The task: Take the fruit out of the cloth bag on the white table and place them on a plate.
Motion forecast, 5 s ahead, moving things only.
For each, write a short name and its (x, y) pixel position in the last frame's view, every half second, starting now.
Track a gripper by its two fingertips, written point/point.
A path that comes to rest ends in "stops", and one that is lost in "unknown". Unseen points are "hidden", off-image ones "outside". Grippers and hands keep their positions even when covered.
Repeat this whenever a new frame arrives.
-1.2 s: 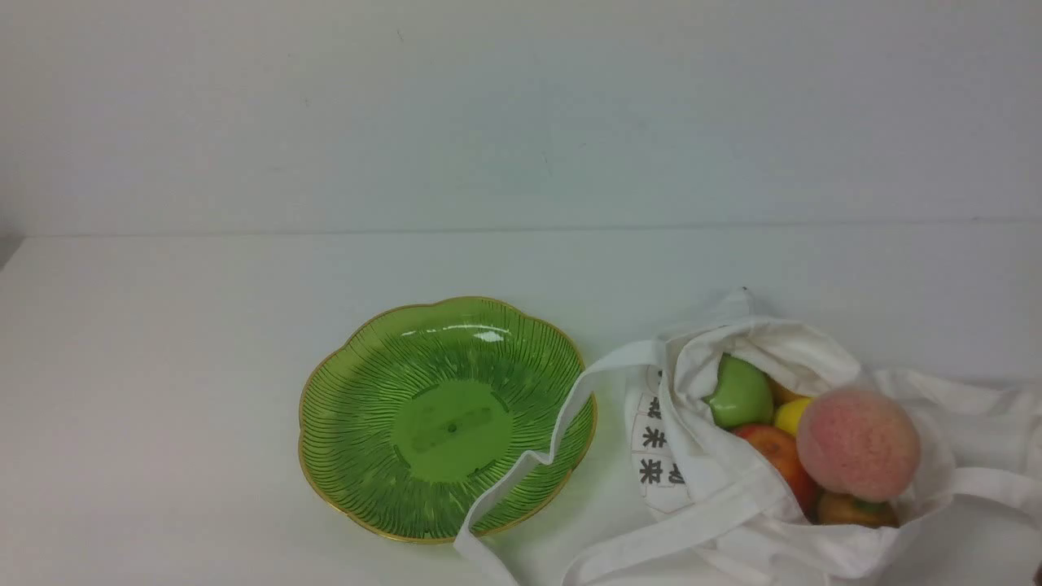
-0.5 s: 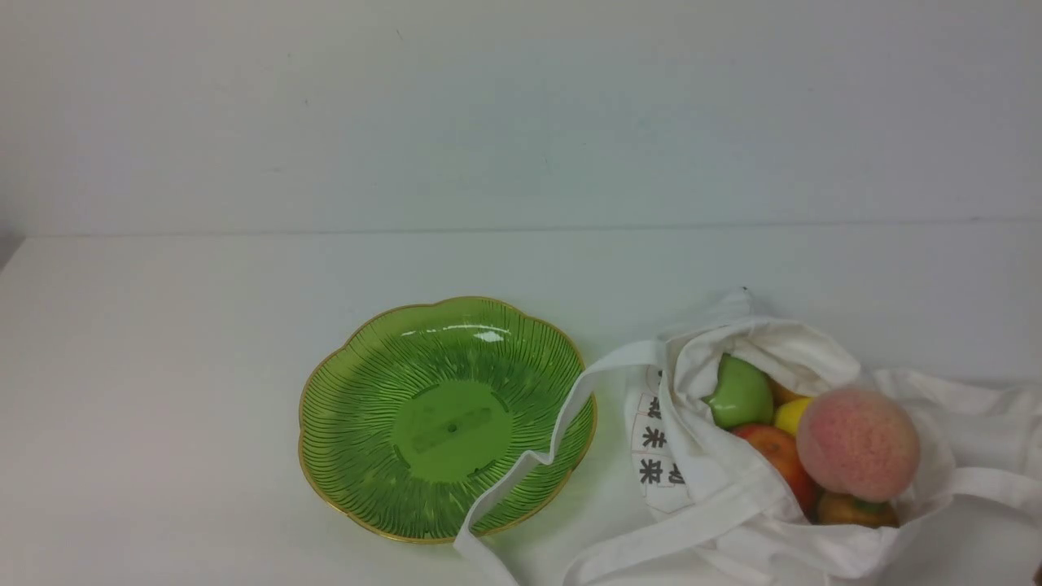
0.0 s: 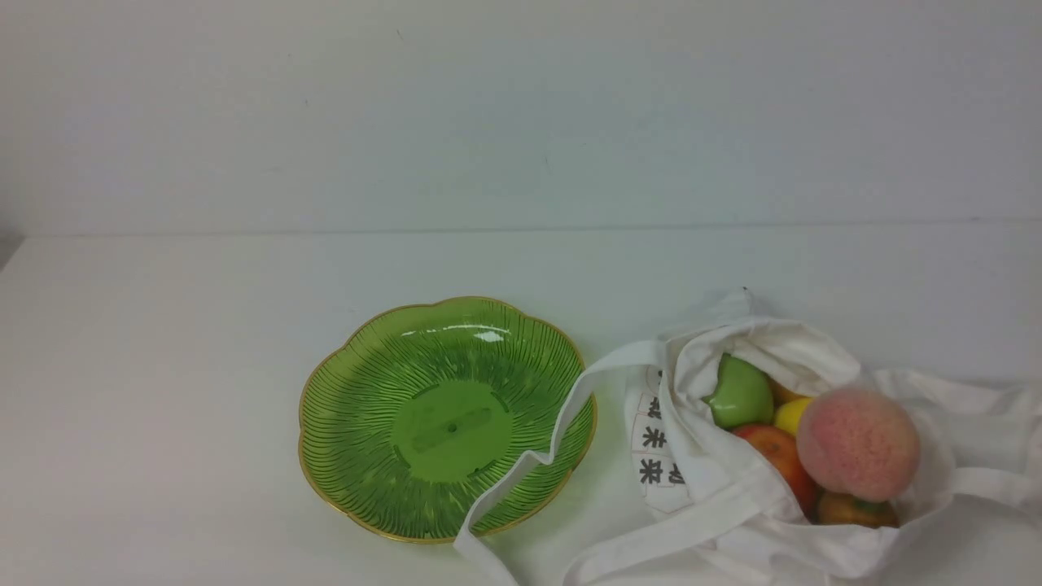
pink peach: (858, 444) (858, 444) (858, 444) (858, 444) (852, 454) (847, 460) (723, 444) (516, 421) (431, 418) (441, 419) (451, 428)
robot's right gripper: outside outside outside (893, 409)/(940, 401) (804, 415)/(894, 406) (809, 446)/(886, 438) (706, 282)/(772, 285) (430, 360)/(493, 337) (394, 393)/(459, 368) (411, 405)/(478, 379) (406, 389)/(476, 369)

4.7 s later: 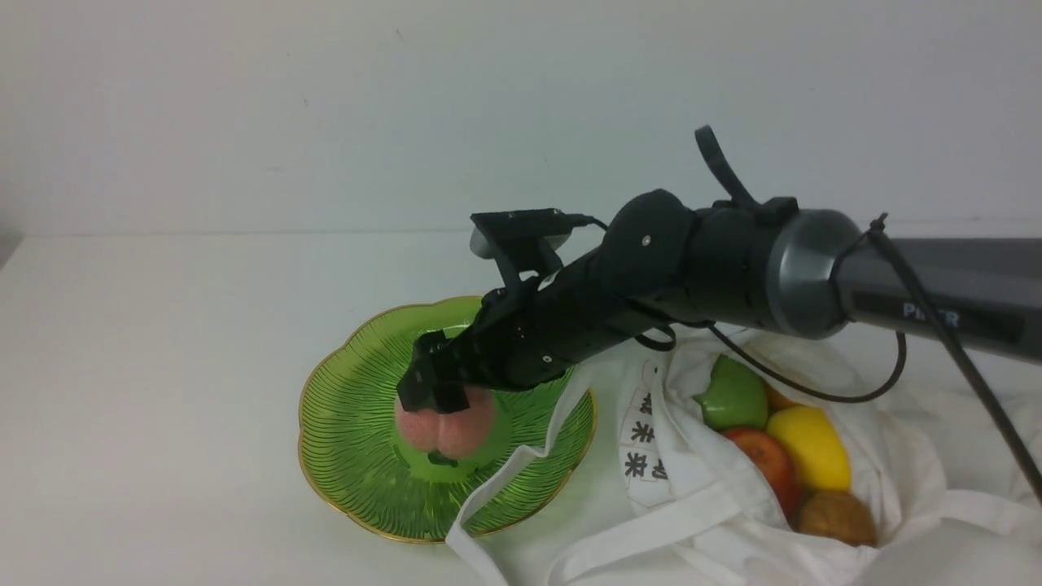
pink peach: (445, 417) (456, 436) stops
robot's right gripper: (409, 396)/(477, 375) (401, 386)/(474, 368) (439, 294)/(504, 280) (896, 5)/(896, 5) outside outside outside outside outside stops

